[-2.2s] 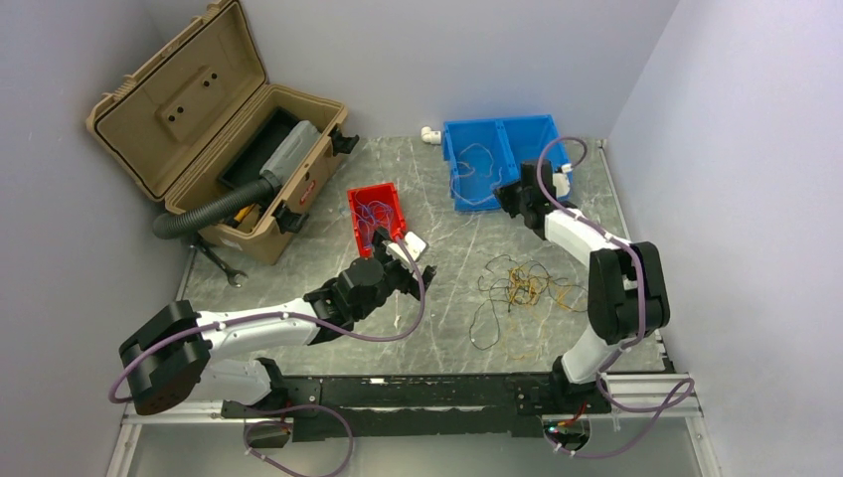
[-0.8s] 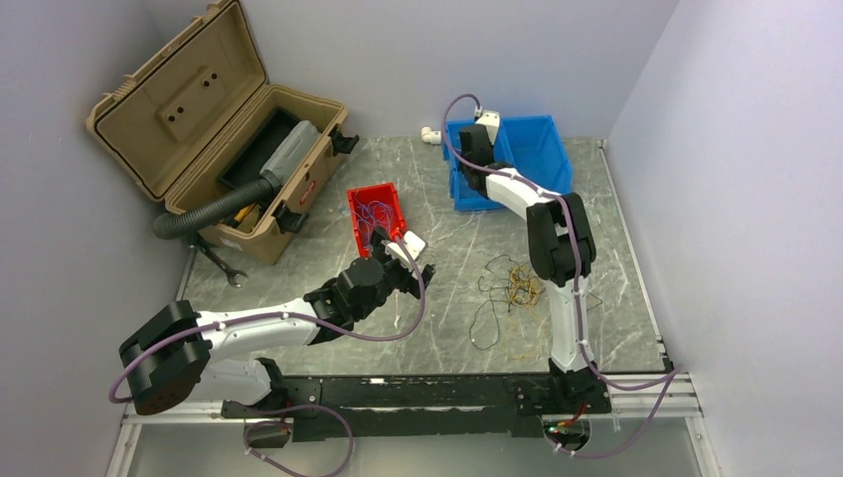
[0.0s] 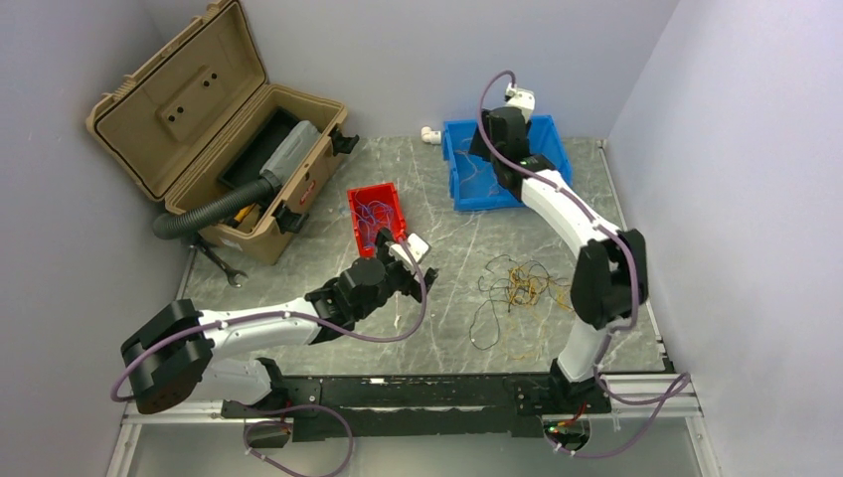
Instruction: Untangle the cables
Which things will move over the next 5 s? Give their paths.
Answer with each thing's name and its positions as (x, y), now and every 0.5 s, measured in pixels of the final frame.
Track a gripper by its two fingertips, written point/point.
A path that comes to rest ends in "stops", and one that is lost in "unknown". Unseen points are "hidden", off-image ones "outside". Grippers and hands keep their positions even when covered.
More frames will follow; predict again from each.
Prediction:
long black cable: (495, 303) (495, 303) (495, 303) (495, 303) (495, 304) (493, 305) (473, 287) (450, 281) (425, 274) (401, 268) (401, 260)
yellow cable: (531, 294) (531, 294) (531, 294) (530, 294) (528, 292) (528, 289) (537, 282) (532, 280) (526, 279) (520, 277) (524, 256)
short black cable: (537, 283) (537, 283) (537, 283) (537, 283) (537, 283) (535, 283) (540, 280) (530, 278) (519, 277) (508, 275) (508, 258)
robot's left gripper: (408, 241)/(438, 269) (446, 261)/(466, 293) (464, 276)/(481, 307) (474, 283)/(489, 308) (483, 289)/(494, 308) (492, 302)/(492, 302) (438, 269)/(438, 269) (395, 263)/(395, 263) (344, 248)/(344, 248) (289, 252)/(289, 252) (333, 248)/(333, 248)
robot's right gripper: (478, 140)/(502, 146) (506, 215)/(540, 225) (520, 262)/(554, 279) (524, 282)/(546, 297) (527, 285)/(535, 290) (540, 278)/(540, 279) (567, 257)/(568, 257) (580, 252)/(581, 253) (583, 255)/(583, 256) (618, 260)/(618, 260) (594, 229)/(594, 229)

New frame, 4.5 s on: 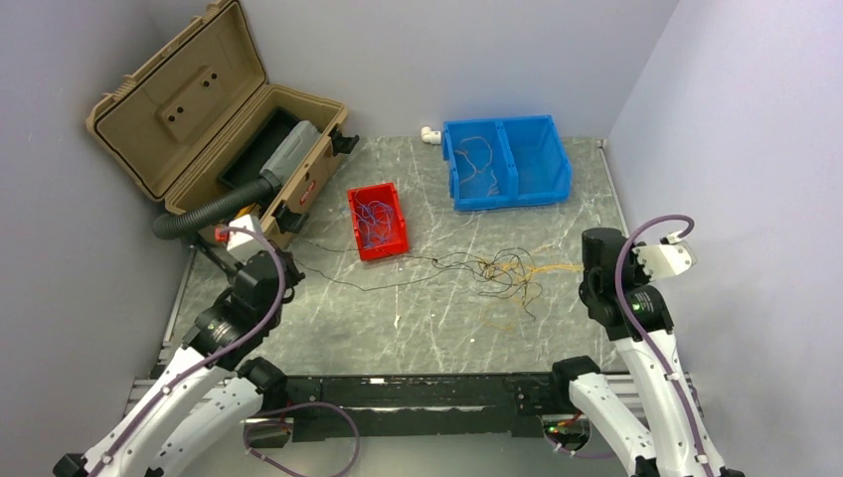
long black cable: (400, 268) (401, 260) (402, 252) (400, 255) (397, 262) (393, 268) (392, 267) (391, 270) (392, 273) (385, 269) (382, 266)
yellow cable: (520, 277) (524, 255) (529, 234) (526, 244) (522, 263) (519, 275) stops
short black cable: (508, 275) (508, 258) (507, 241) (511, 248) (515, 261) (517, 271) (514, 273) (509, 276) stops
robot's left gripper: (289, 252)/(289, 252) (334, 248)/(334, 248) (324, 250)/(324, 250) (218, 239)/(218, 239) (197, 239)/(197, 239) (268, 221)/(268, 221) (272, 220)/(272, 220) (278, 226)/(278, 226) (297, 247)/(297, 247) (269, 236)/(269, 236) (244, 222)/(244, 222)
robot's right gripper: (618, 260)/(618, 260) (593, 228)/(594, 229) (595, 177)/(595, 177) (596, 220)/(596, 220) (598, 239)/(598, 239) (530, 230)/(557, 248) (506, 259)/(533, 278) (505, 268)/(530, 287) (502, 267)/(529, 281) (496, 264)/(519, 281) (477, 264)/(499, 283)

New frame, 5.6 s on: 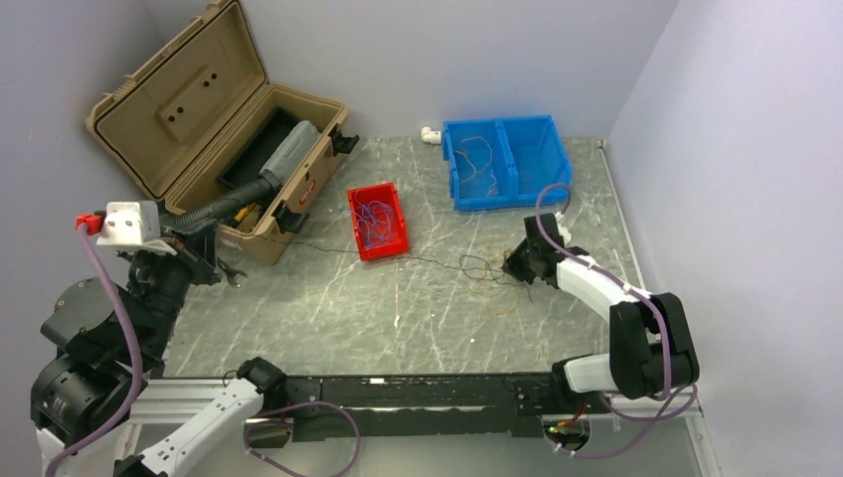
long black cable: (377, 256) (419, 277) (427, 294) (432, 303) (431, 303) (431, 303) (423, 309) (413, 315) (403, 319) stops
yellow cable: (515, 273) (508, 253) (515, 261) (514, 261) (514, 261) (514, 263) (482, 277) (454, 290) (439, 298) (433, 303) (445, 300)
short black cable: (504, 274) (490, 262) (490, 265) (490, 265) (490, 265) (490, 265) (473, 276) (455, 286) (441, 293) (437, 298) (444, 298)
robot's left gripper: (216, 218)/(216, 218) (343, 241)/(343, 241) (365, 261)/(386, 277) (431, 263)/(451, 289) (479, 256)/(493, 274) (498, 271)/(499, 272) (488, 265)/(488, 265) (431, 265)/(431, 265) (409, 270)/(409, 270) (431, 275)/(431, 275) (447, 275)/(447, 275)
robot's right gripper: (503, 267)/(505, 269) (513, 247)/(513, 247) (514, 248)/(514, 248) (509, 248)/(510, 248) (507, 247)/(508, 248) (507, 247)/(508, 248) (498, 254)/(513, 265) (527, 258)/(545, 277) (510, 242)/(538, 260) (453, 279)/(471, 268) (443, 300)/(460, 277)

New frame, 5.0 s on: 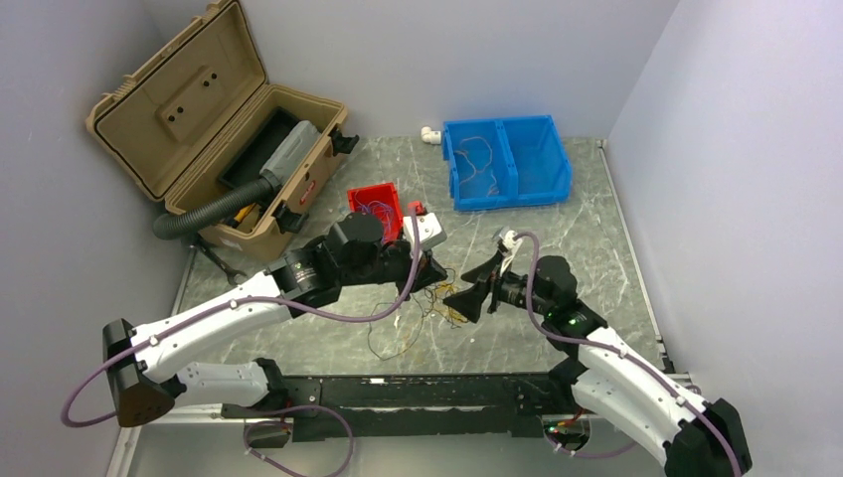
long black cable: (402, 320) (416, 303) (434, 271) (412, 276) (390, 280) (398, 285) (409, 290) (409, 288) (405, 285) (396, 285) (390, 286)
yellow cable: (445, 300) (471, 289) (516, 273) (513, 278) (509, 284) (490, 285) (470, 287) (466, 293) (461, 298) stops
short black cable: (444, 298) (467, 287) (505, 271) (489, 276) (473, 282) (456, 288) stops
robot's left gripper: (447, 275)/(447, 275) (441, 263)/(441, 263) (384, 243)/(384, 243) (346, 243)/(346, 243) (304, 242)/(304, 242) (368, 254)/(368, 254) (370, 239)/(370, 239) (383, 234)/(383, 234) (387, 230)/(387, 230) (365, 225)/(365, 225) (340, 237)/(340, 237)
robot's right gripper: (443, 300)/(460, 277) (470, 269)/(471, 269) (556, 275)/(556, 275) (579, 279)/(579, 280) (592, 290)/(593, 291) (531, 257)/(561, 272) (474, 284)/(506, 282) (452, 275)/(482, 266) (438, 281)/(465, 264) (433, 281)/(465, 272) (453, 291)/(490, 285)

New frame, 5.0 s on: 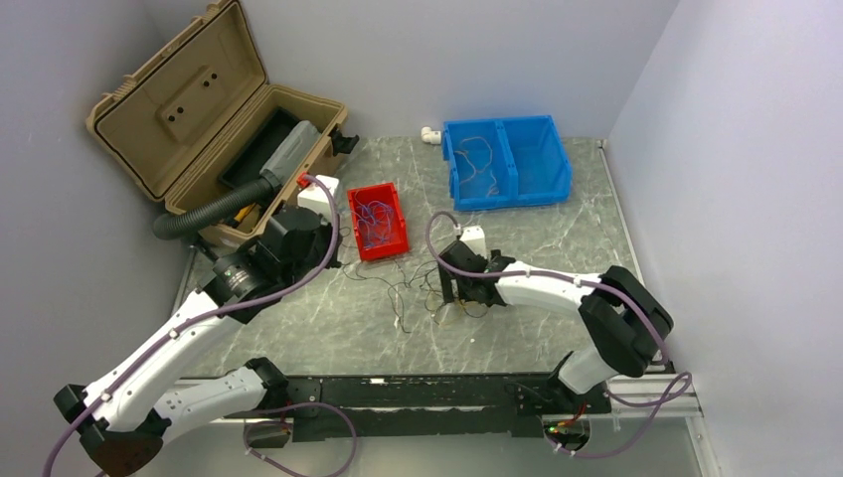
long black cable: (390, 286) (396, 293) (406, 301) (410, 304) (411, 306) (419, 293) (463, 225) (473, 208) (474, 204) (514, 189) (532, 184)
yellow cable: (456, 295) (475, 290) (493, 287) (495, 286) (495, 286) (495, 286) (500, 283) stops
short black cable: (453, 293) (473, 288) (489, 285) stops
red bin with purple cables: (378, 220) (378, 220) (378, 220) (378, 220) (378, 220) (378, 220) (391, 215) (400, 213) (407, 212) stops
robot's left gripper: (340, 237)/(340, 237) (361, 249)/(361, 249) (375, 267)/(375, 267) (378, 277)/(407, 287) (390, 283)/(417, 294) (401, 290)/(401, 290) (441, 213)/(441, 213) (460, 182)/(460, 182) (449, 188)/(449, 188) (487, 177)/(487, 177) (532, 155)/(532, 155)
robot's right gripper: (454, 290)/(491, 285) (515, 268)/(551, 283) (509, 259)/(546, 270) (503, 259)/(540, 269) (502, 259)/(540, 268) (504, 258)/(542, 267) (520, 260)/(556, 277) (525, 262)/(560, 280) (515, 262)/(551, 277) (526, 246)/(562, 264) (568, 244)/(600, 272)

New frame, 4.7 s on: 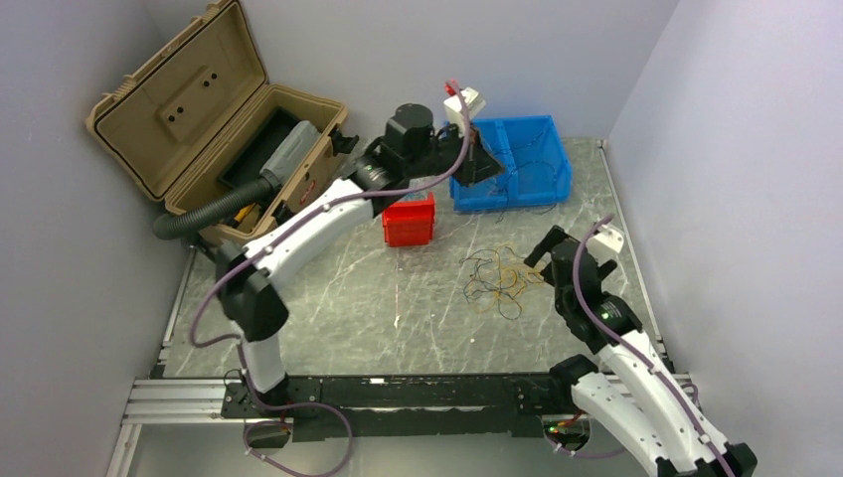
long black cable: (531, 183) (532, 185) (533, 186) (535, 188) (536, 189) (537, 191) (538, 192) (540, 194) stops
red bin with purple cables: (408, 212) (408, 216) (407, 219) (406, 223) (406, 226) (405, 229) (404, 233) (404, 236) (403, 240) stops
robot's left gripper: (505, 169)/(505, 169) (532, 150)/(532, 150) (509, 136)/(535, 146) (477, 113)/(509, 129) (366, 172)/(405, 183) (330, 228)/(368, 233) (353, 268)/(379, 271) (395, 290)/(395, 290) (406, 274)/(406, 274) (400, 267)/(400, 267) (367, 280)/(367, 280)
robot's right gripper: (539, 246)/(574, 268) (571, 243)/(602, 272) (560, 244)/(593, 271) (531, 236)/(567, 256) (459, 203)/(491, 206) (414, 177)/(422, 176) (414, 194)/(415, 194) (411, 197)/(411, 196) (406, 201)/(407, 201) (401, 220)/(401, 220) (399, 242)/(400, 242)

